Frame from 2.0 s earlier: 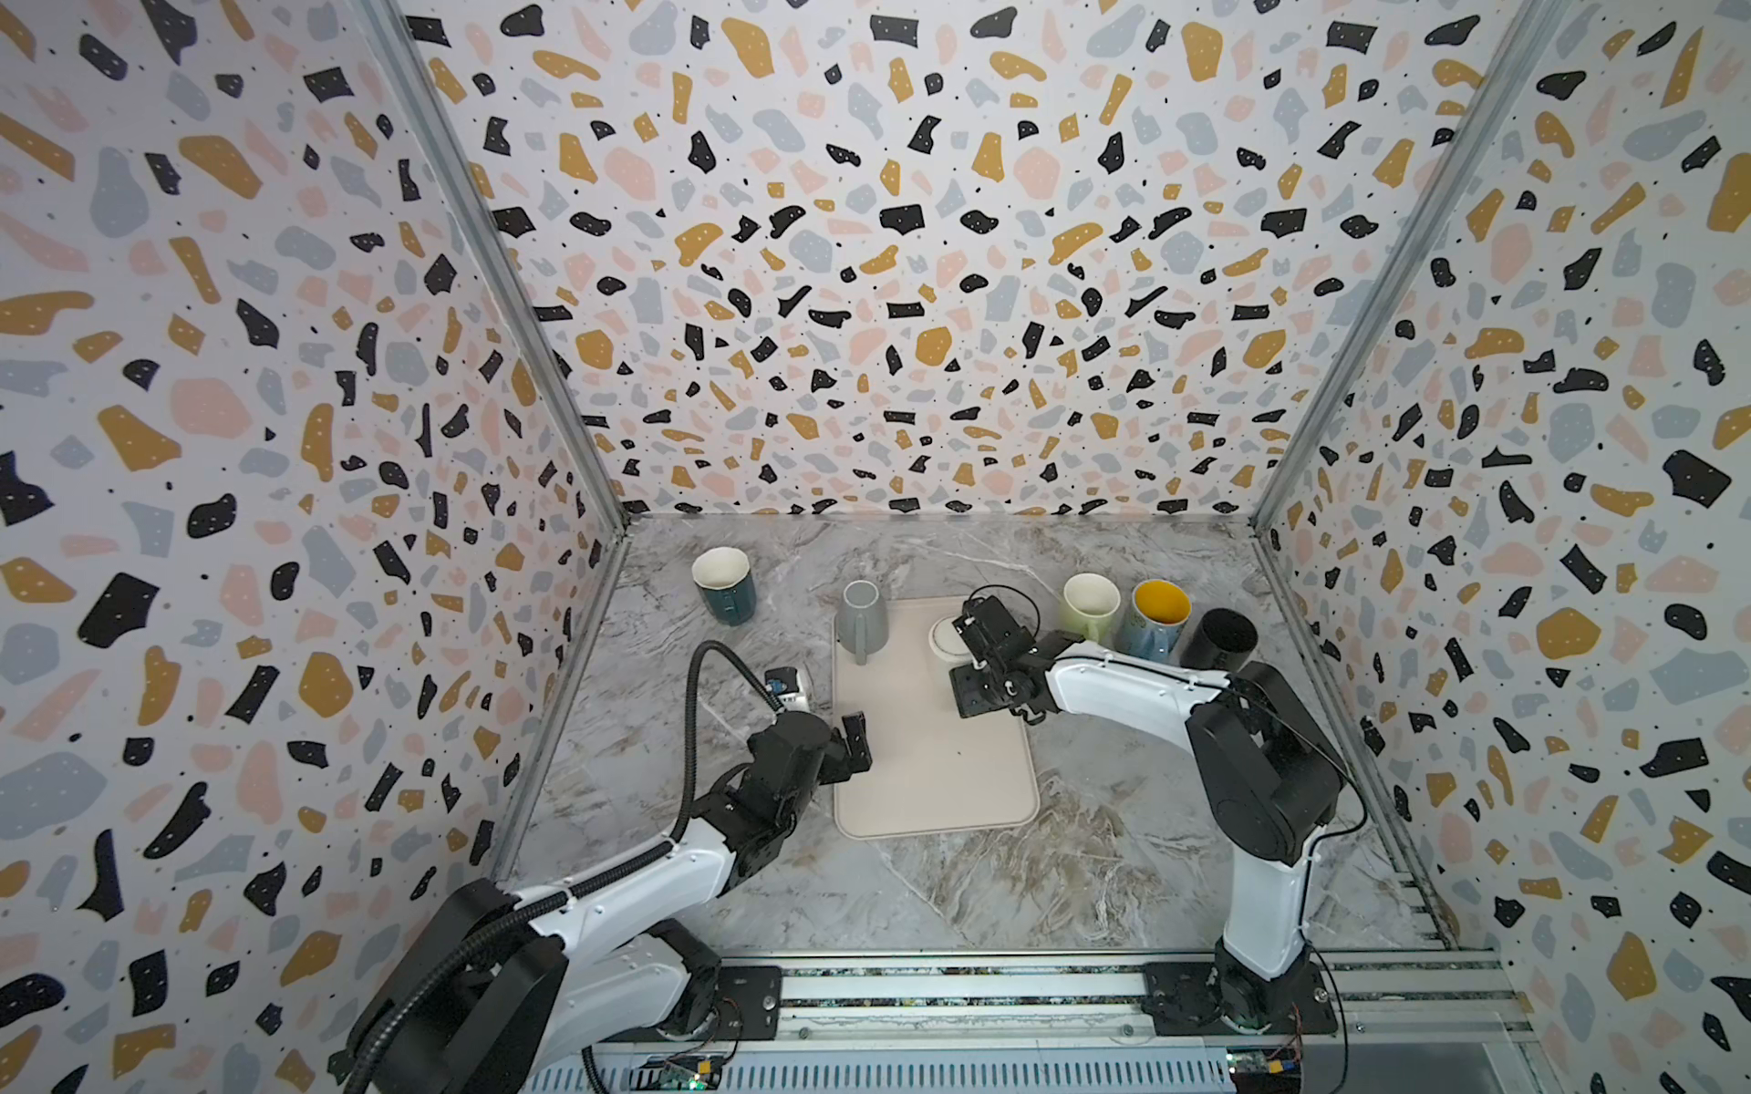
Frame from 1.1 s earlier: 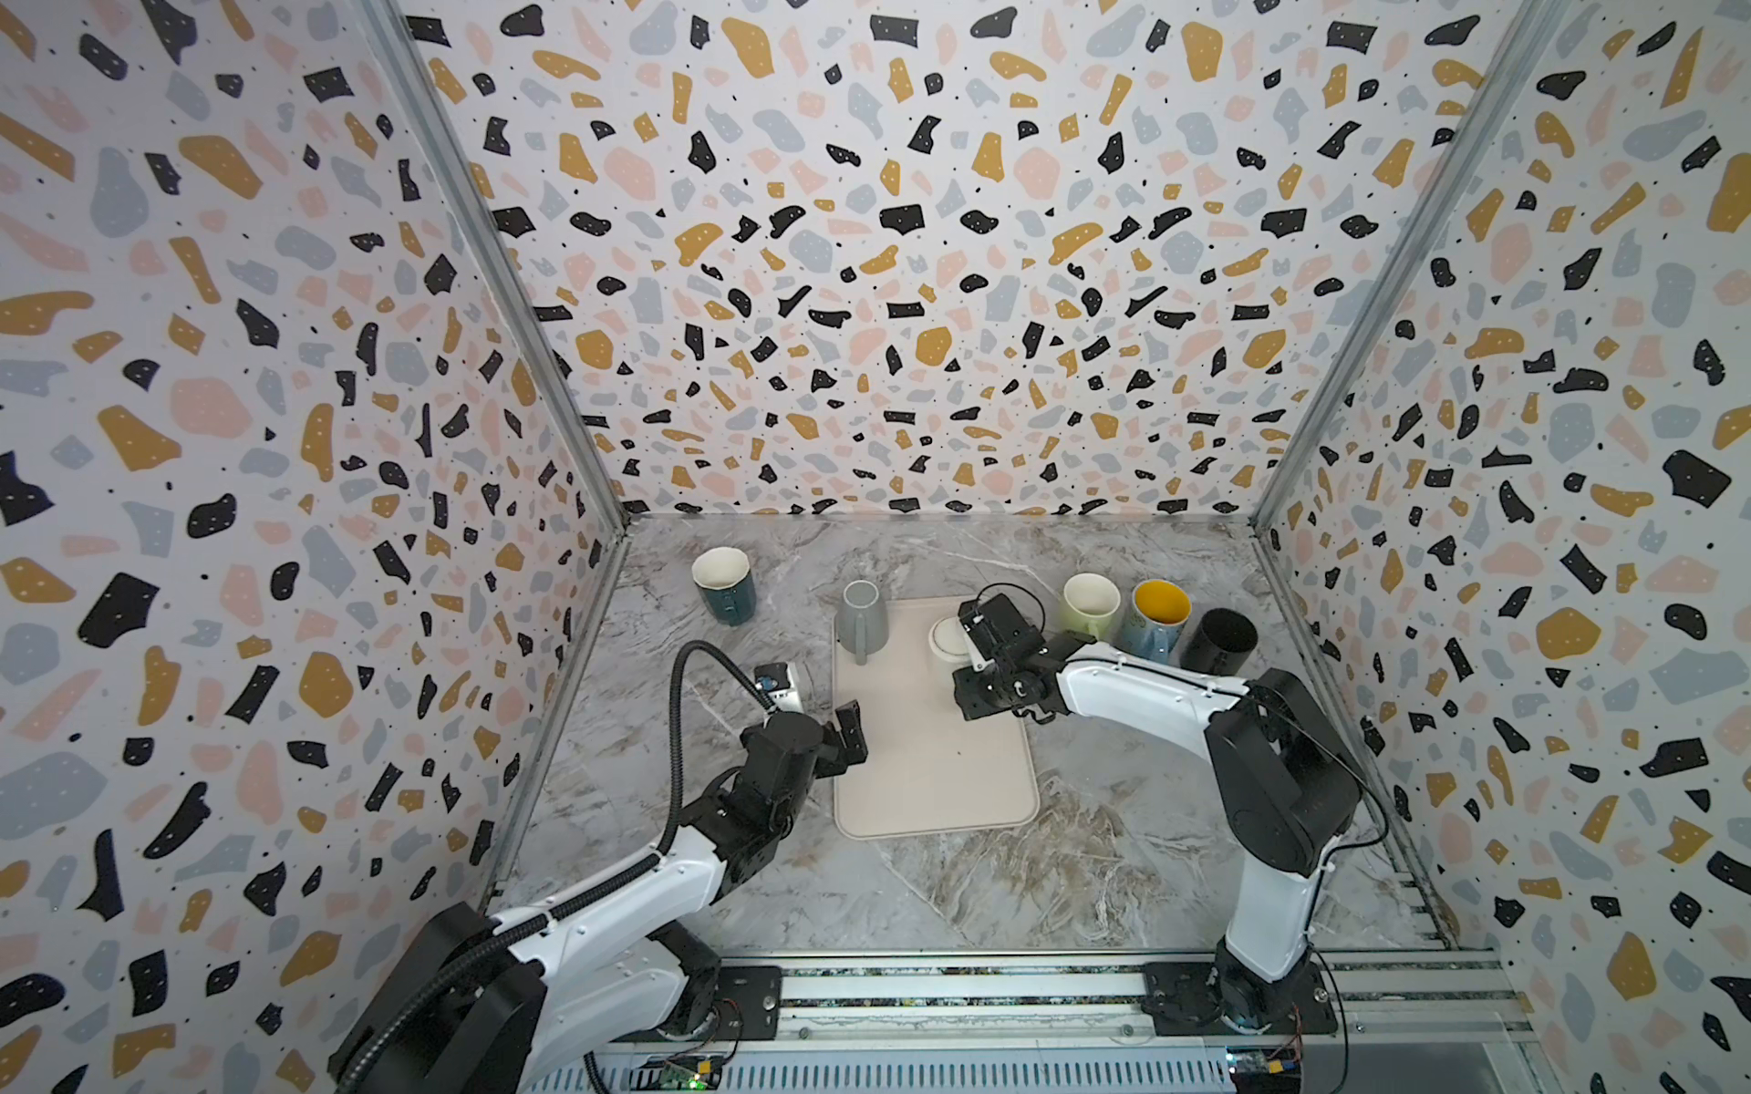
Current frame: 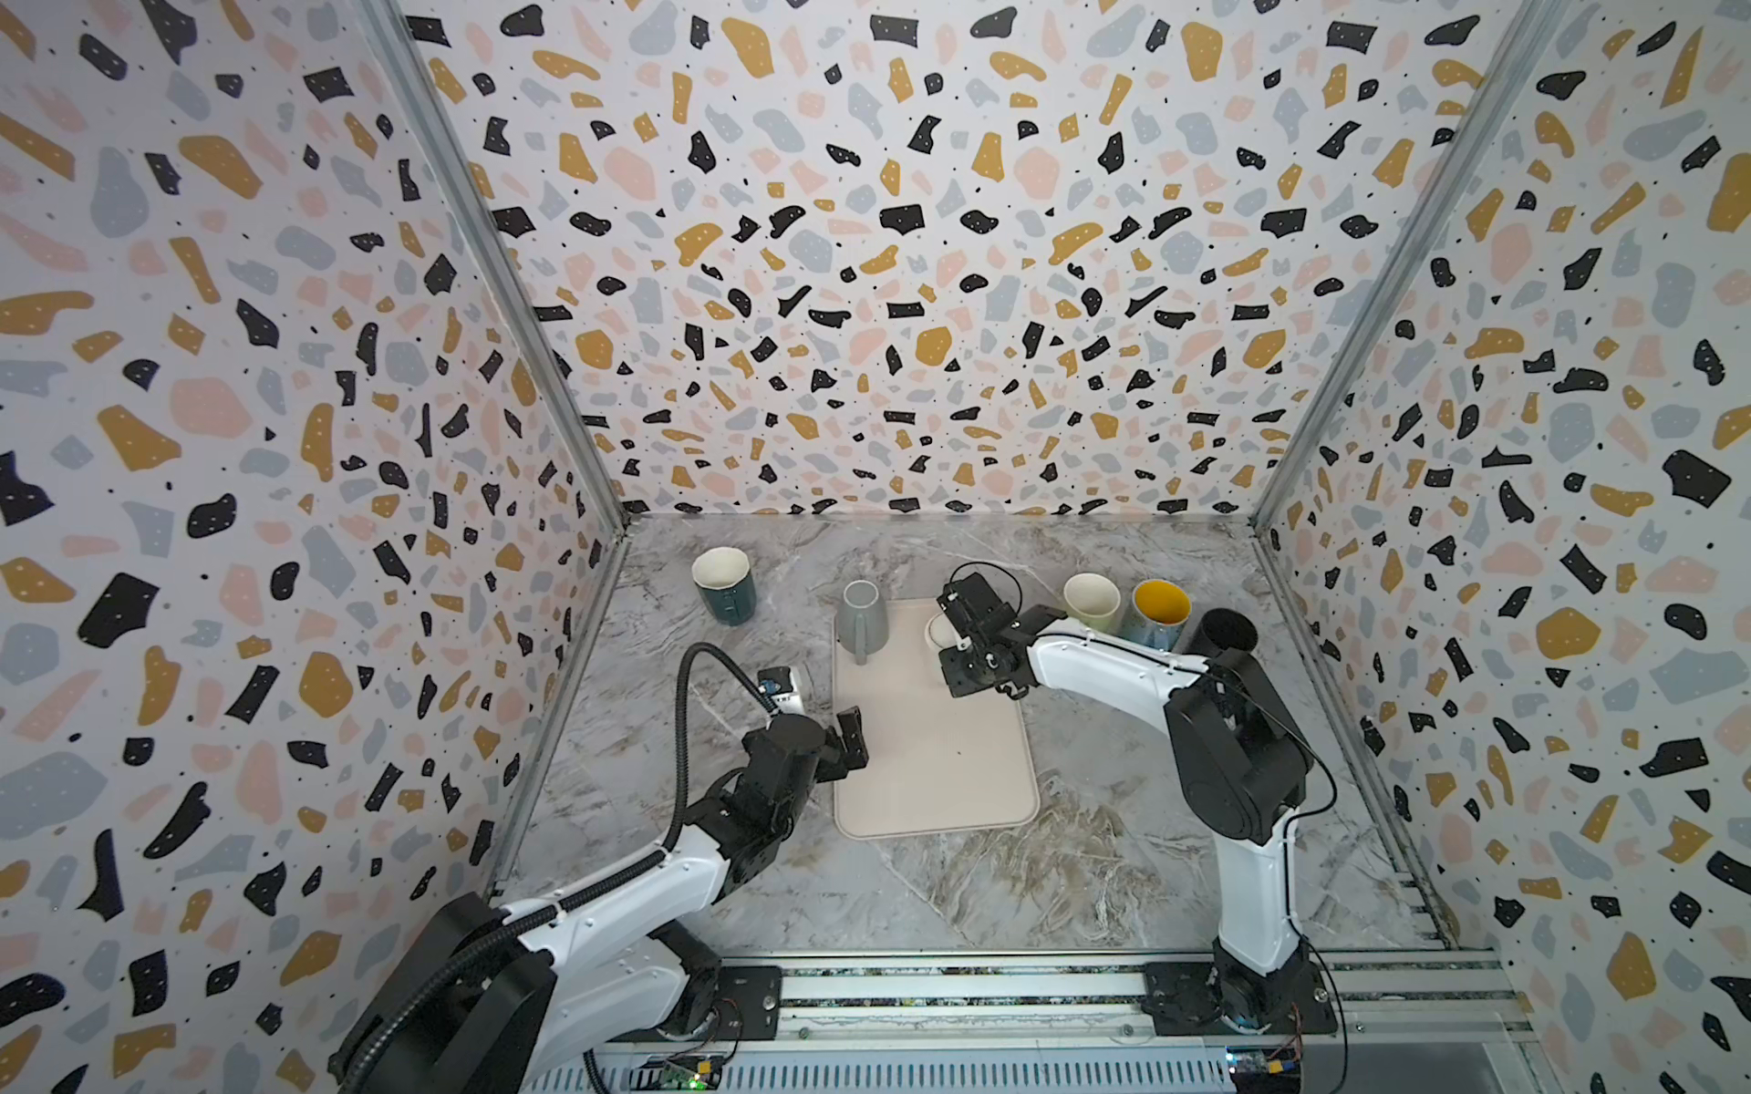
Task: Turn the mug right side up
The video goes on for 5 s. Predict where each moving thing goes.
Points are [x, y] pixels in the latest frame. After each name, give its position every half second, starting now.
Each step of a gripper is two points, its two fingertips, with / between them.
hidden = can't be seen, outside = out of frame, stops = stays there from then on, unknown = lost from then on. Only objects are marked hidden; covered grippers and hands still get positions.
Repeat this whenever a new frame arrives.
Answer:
robot's left gripper: [789, 724]/[856, 712] [795, 725]/[861, 715] [797, 726]/[862, 716] [797, 728]/[863, 718] [797, 729]/[863, 719] [797, 730]/[863, 719] [795, 721]/[861, 710] [802, 673]/[868, 660] [826, 687]/[889, 674] [861, 686]/[915, 670] [870, 662]/[921, 648]

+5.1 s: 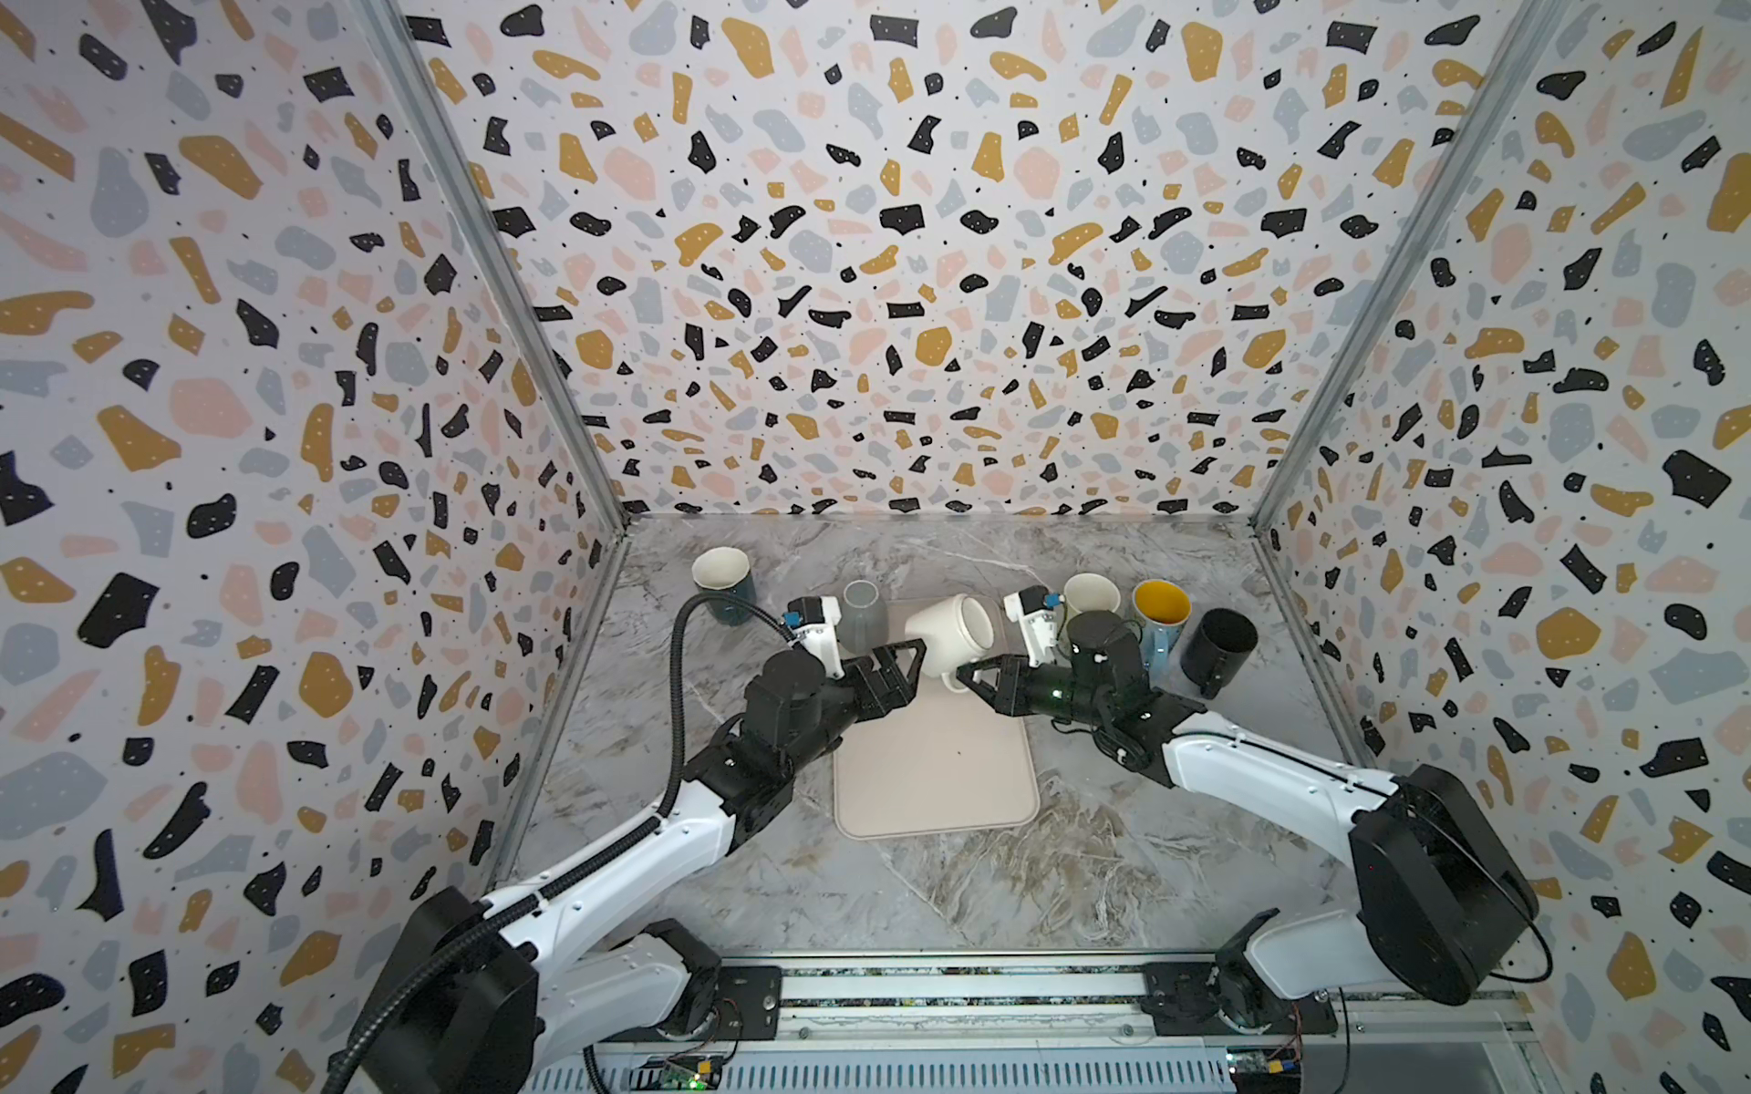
white mug with red interior: [949, 632] [948, 628] [947, 623] [949, 615] [955, 602] [952, 596] stops
robot's left gripper: [874, 660]/[923, 645] [890, 658]/[934, 641] [903, 654]/[938, 639] [909, 652]/[939, 638] [906, 656]/[932, 643] [913, 649]/[934, 637] [923, 647]/[938, 637] [933, 645]/[943, 636] stops
robot's right gripper: [958, 672]/[964, 672] [960, 671]/[966, 670] [956, 668]/[962, 667] [956, 659]/[962, 659] [962, 644]/[967, 644] [958, 638]/[963, 637] [956, 637]/[960, 637] [953, 638]/[957, 638] stops

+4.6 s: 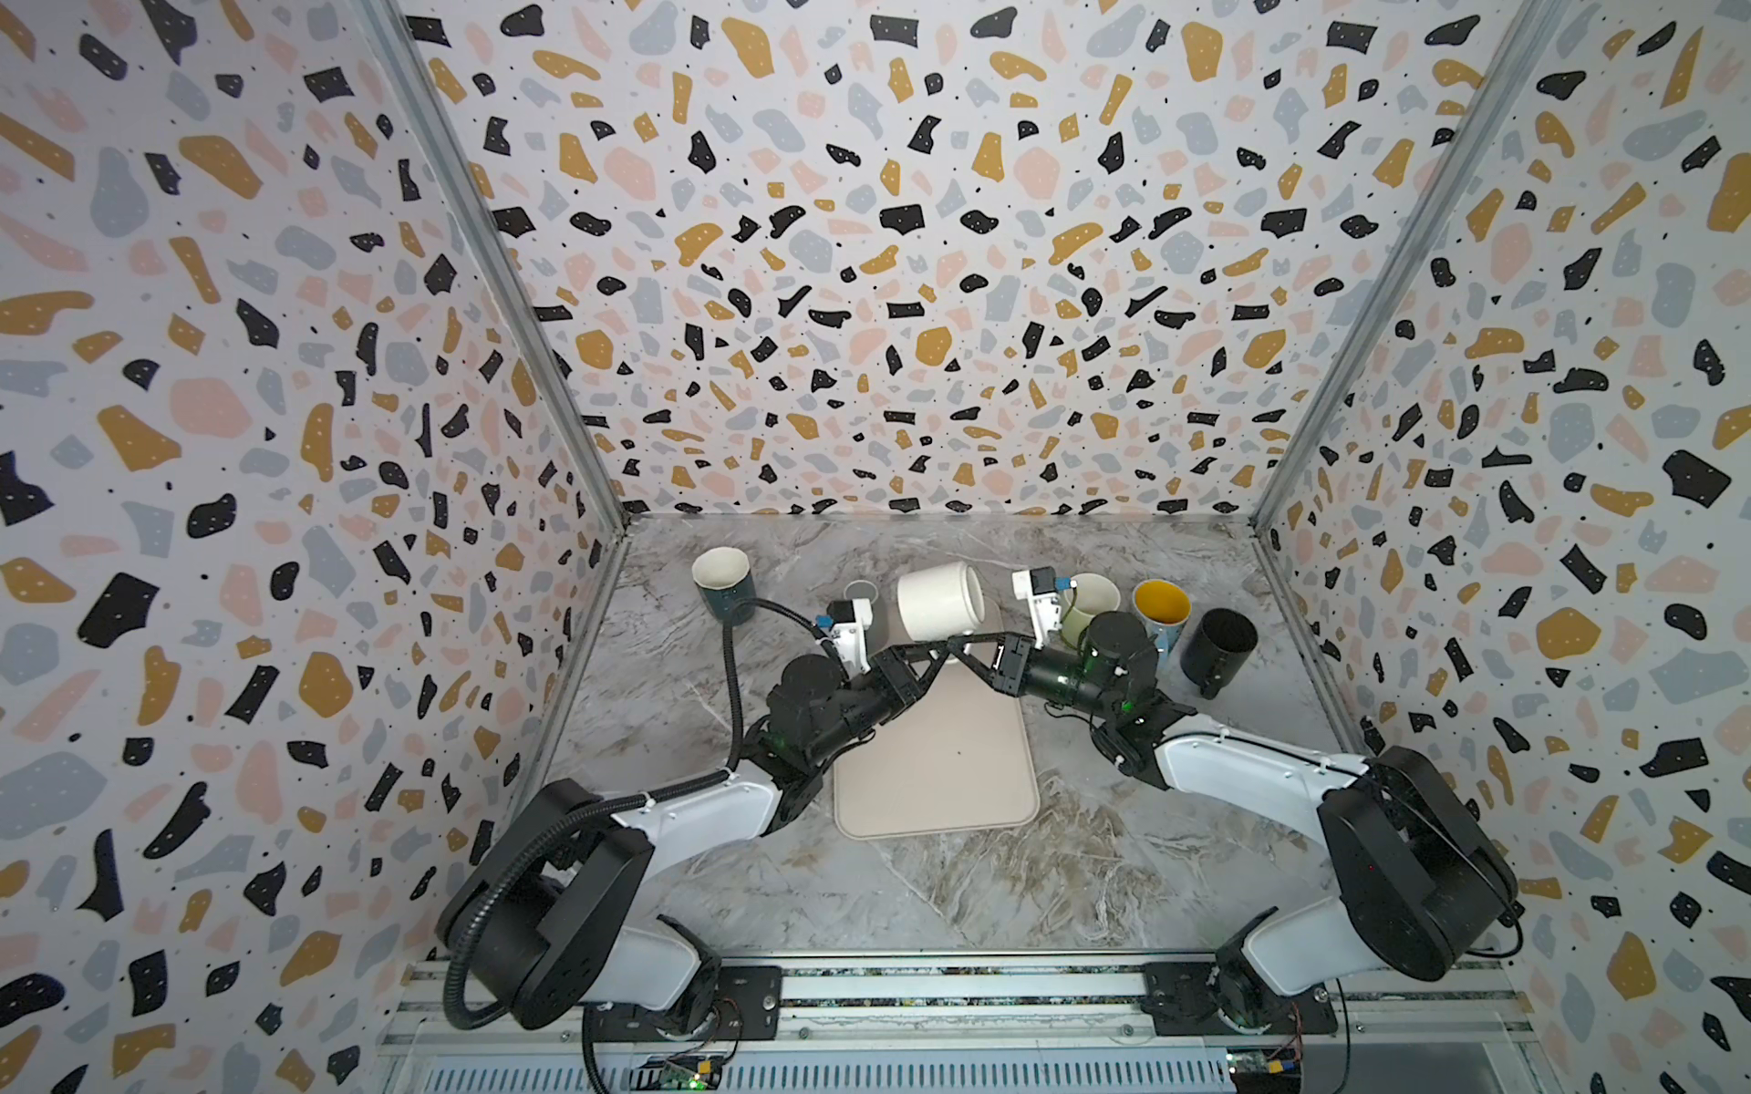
white mug with red interior: [941, 602] [938, 599] [936, 595] [938, 591] [936, 591] [938, 599] [922, 596] [914, 598] [894, 597] [838, 599] [763, 607]
robot's left gripper: [942, 656]/[951, 648] [940, 655]/[949, 647] [942, 646]/[948, 640] [943, 637]/[946, 633] [942, 639]/[945, 636] [932, 644]/[937, 642] [914, 642]/[920, 640] [901, 645]/[907, 643] [895, 633]/[902, 631] [822, 638]/[831, 635] [758, 649]/[767, 646]
robot's right gripper: [946, 644]/[950, 644] [943, 644]/[946, 645] [941, 639]/[945, 640] [942, 632]/[945, 633] [942, 634]/[944, 635] [937, 639]/[945, 642] [939, 639]/[956, 640] [953, 648]/[983, 645] [999, 664]/[1040, 660] [1041, 683]/[1083, 680] [1071, 691]/[1121, 686]

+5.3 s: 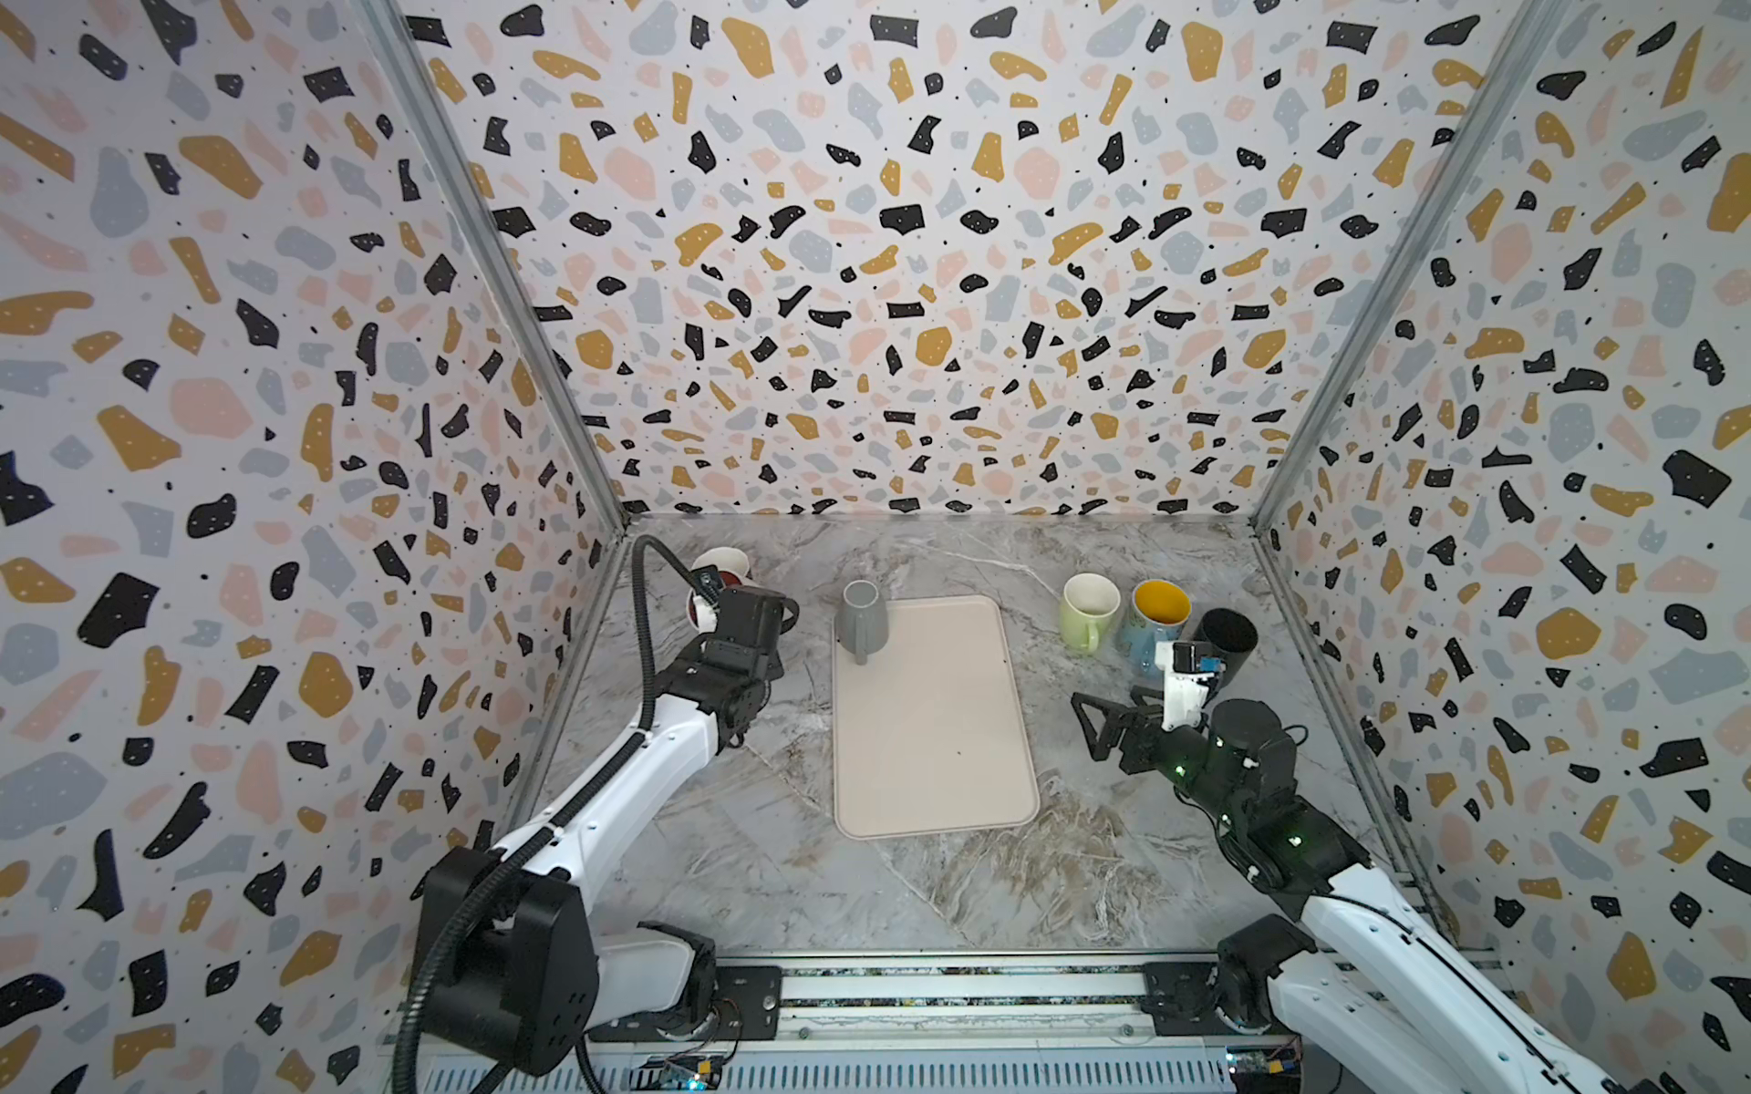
white mug with red interior: [731, 607] [702, 621] [673, 635] stops
robot's left gripper: [722, 648]/[731, 645] [671, 644]/[681, 641] [660, 672]/[668, 669] [653, 676]/[689, 663] [646, 679]/[713, 650] [664, 706]/[733, 674] [697, 717]/[763, 689] [720, 711]/[786, 688] [725, 715]/[791, 692] stops
robot's right gripper: [1073, 698]/[1129, 692] [1069, 709]/[1128, 701] [1077, 712]/[1137, 704] [1076, 718]/[1137, 710] [1067, 725]/[1127, 717] [1053, 723]/[1110, 718] [1001, 685]/[1058, 678] [915, 640]/[961, 630] [866, 641]/[906, 628] [850, 645]/[884, 631] [864, 651]/[893, 638]

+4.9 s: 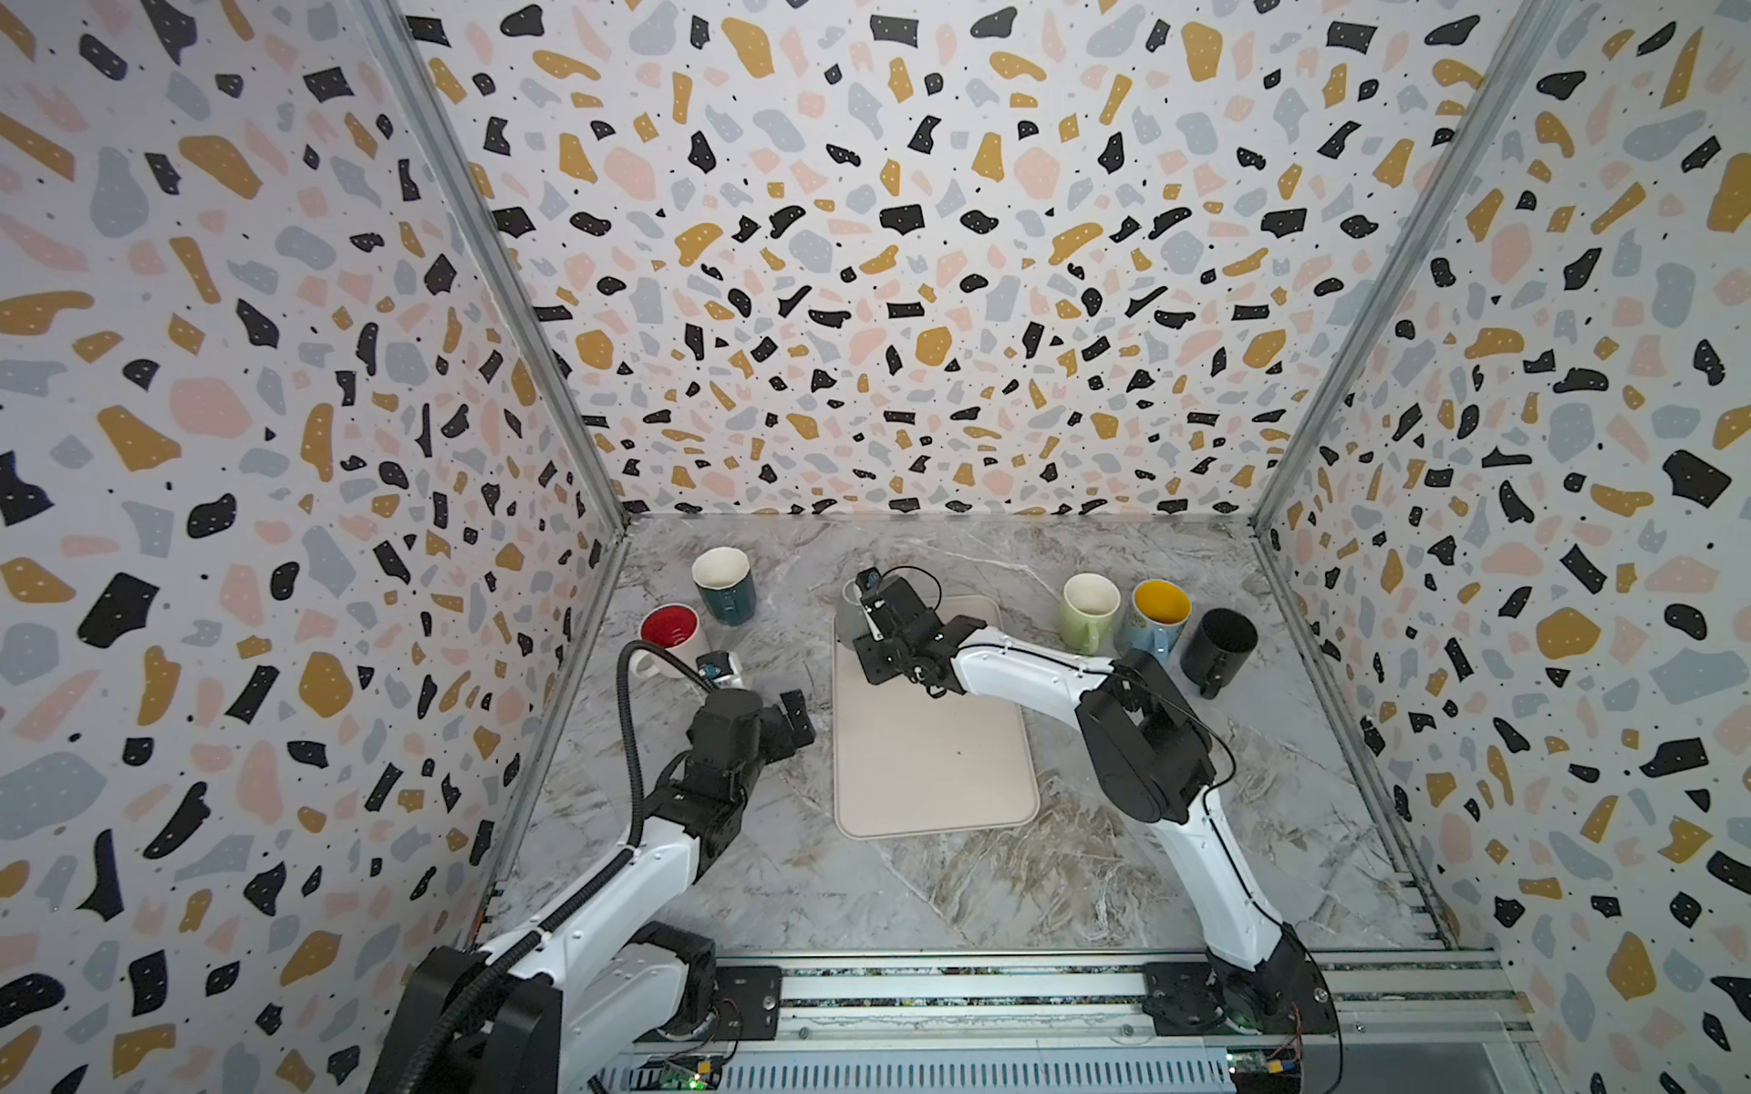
gray mug: [862, 615] [862, 615] [865, 615] [865, 615] [864, 614] [862, 613] [861, 615] [865, 613] [897, 615] [961, 603] [1007, 610]
robot's left gripper: [734, 717]/[800, 696] [735, 717]/[800, 696] [735, 718]/[800, 696] [736, 721]/[801, 699] [737, 722]/[802, 700] [737, 723]/[802, 702] [737, 723]/[802, 702] [738, 723]/[803, 702] [744, 713]/[807, 690] [780, 706]/[841, 685] [856, 685]/[915, 671]
robot's right gripper: [860, 651]/[890, 638] [883, 647]/[910, 636] [894, 643]/[915, 633] [889, 619]/[906, 608] [882, 627]/[894, 617] [881, 621]/[888, 616] [879, 630]/[889, 621] [880, 629]/[886, 623] [916, 643]/[923, 639] [990, 630]/[997, 629] [1018, 643]/[1025, 644]

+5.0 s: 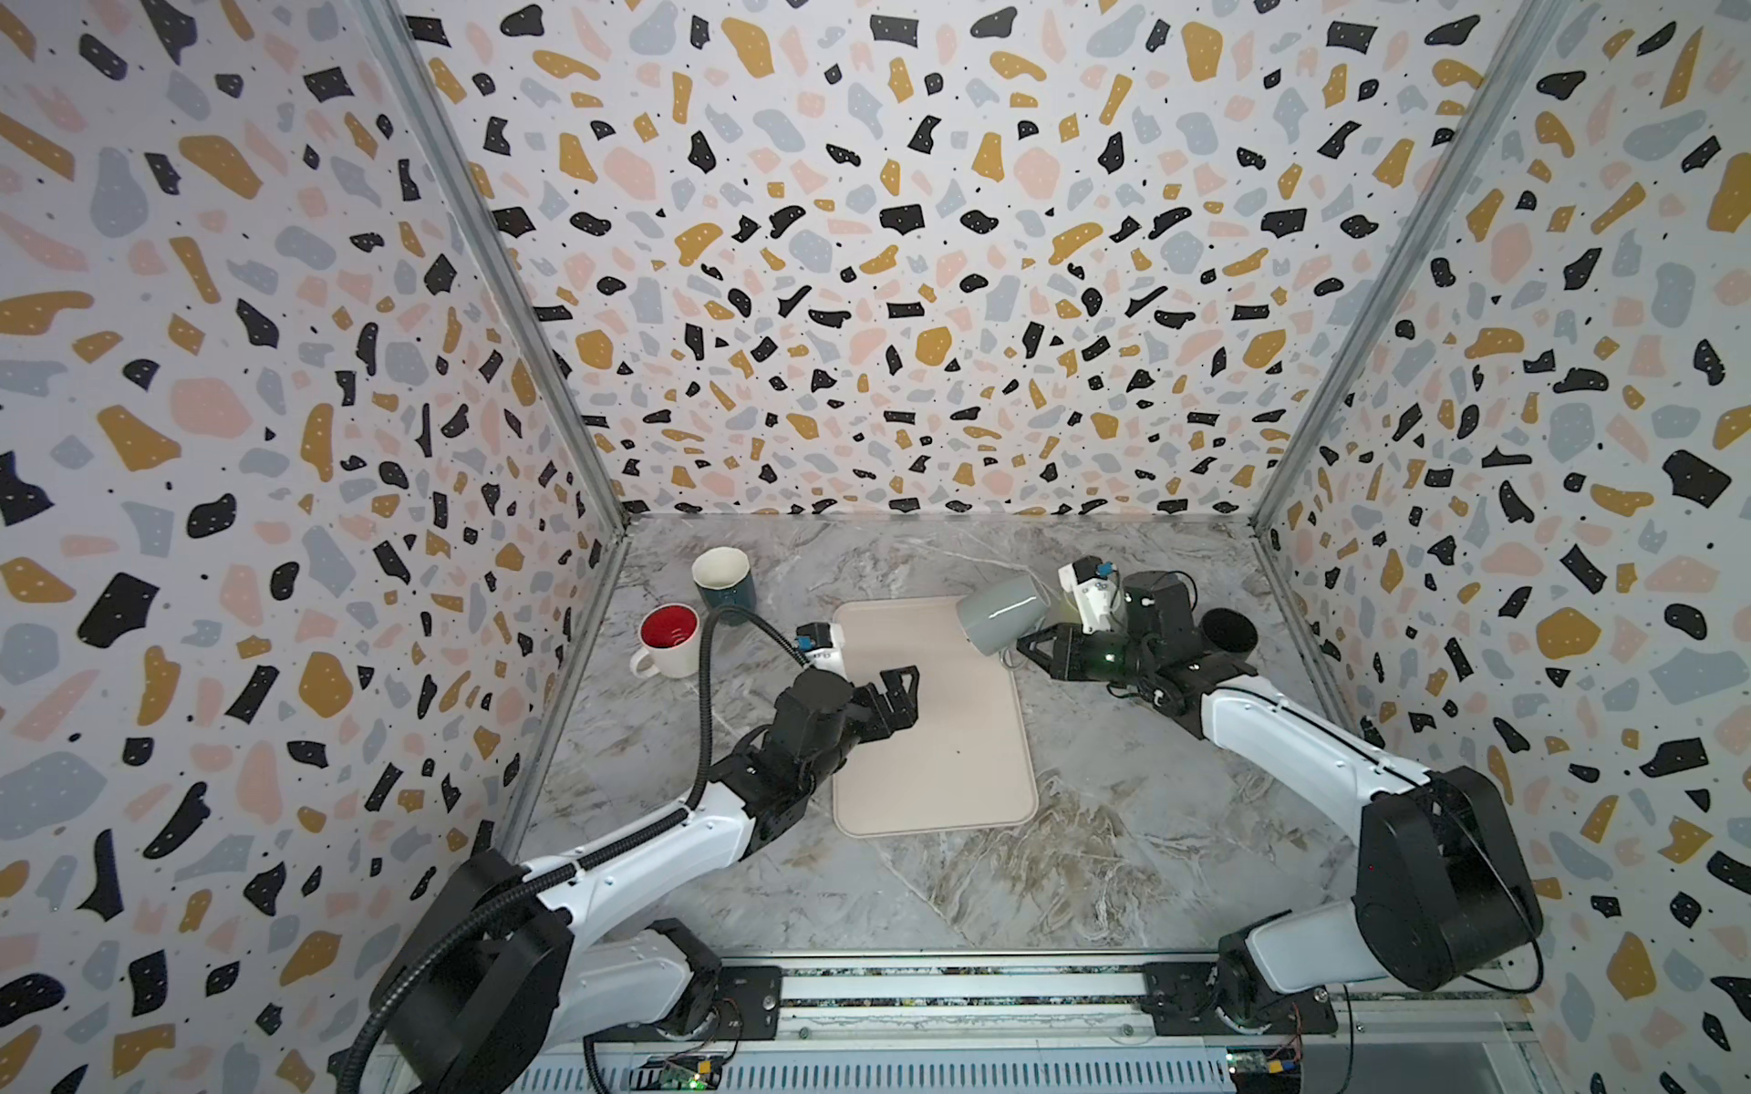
gray mug: [1007, 610] [1012, 607] [1010, 607] [1010, 607] [1010, 599] [1001, 596] [999, 596] [993, 598] [972, 605] [937, 638] [908, 654]
robot's left gripper: [856, 685]/[915, 671] [902, 675]/[958, 664] [930, 665]/[981, 655] [948, 667]/[993, 659] [975, 658]/[1001, 651] [994, 643]/[1008, 639] [997, 645]/[1002, 644] [990, 646]/[996, 645] [969, 645]/[976, 644] [923, 638]/[930, 637] [896, 643]/[903, 642]

